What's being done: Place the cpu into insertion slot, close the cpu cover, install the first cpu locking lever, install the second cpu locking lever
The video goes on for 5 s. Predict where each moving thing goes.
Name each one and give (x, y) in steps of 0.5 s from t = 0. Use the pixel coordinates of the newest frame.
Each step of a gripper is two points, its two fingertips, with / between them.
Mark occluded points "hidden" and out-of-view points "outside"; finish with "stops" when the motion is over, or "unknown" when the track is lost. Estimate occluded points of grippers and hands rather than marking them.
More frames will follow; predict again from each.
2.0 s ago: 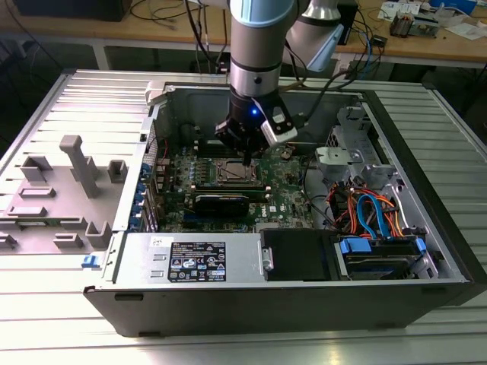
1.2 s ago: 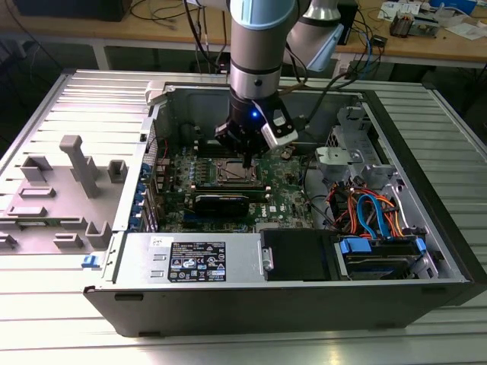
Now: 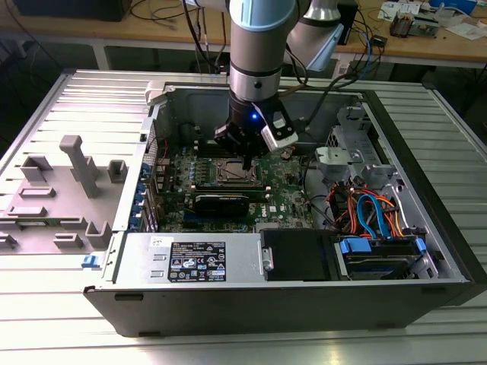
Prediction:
gripper: (247, 167)/(247, 167) (247, 168)/(247, 168) (247, 170)/(247, 170) (247, 170)/(247, 170) (247, 169)/(247, 169) (247, 170)/(247, 170) (248, 171)/(247, 171) (248, 172)/(247, 172) (248, 172)/(247, 172) (243, 172)/(243, 172) (239, 175)/(239, 175)

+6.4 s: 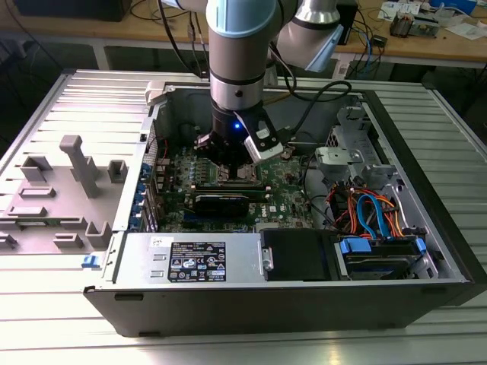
gripper: (234, 175)/(233, 175) (234, 176)/(233, 176) (233, 176)/(233, 176) (233, 175)/(232, 175) (232, 173)/(232, 173) (232, 174)/(231, 174) (230, 175)/(230, 175) (227, 175)/(227, 175) stops

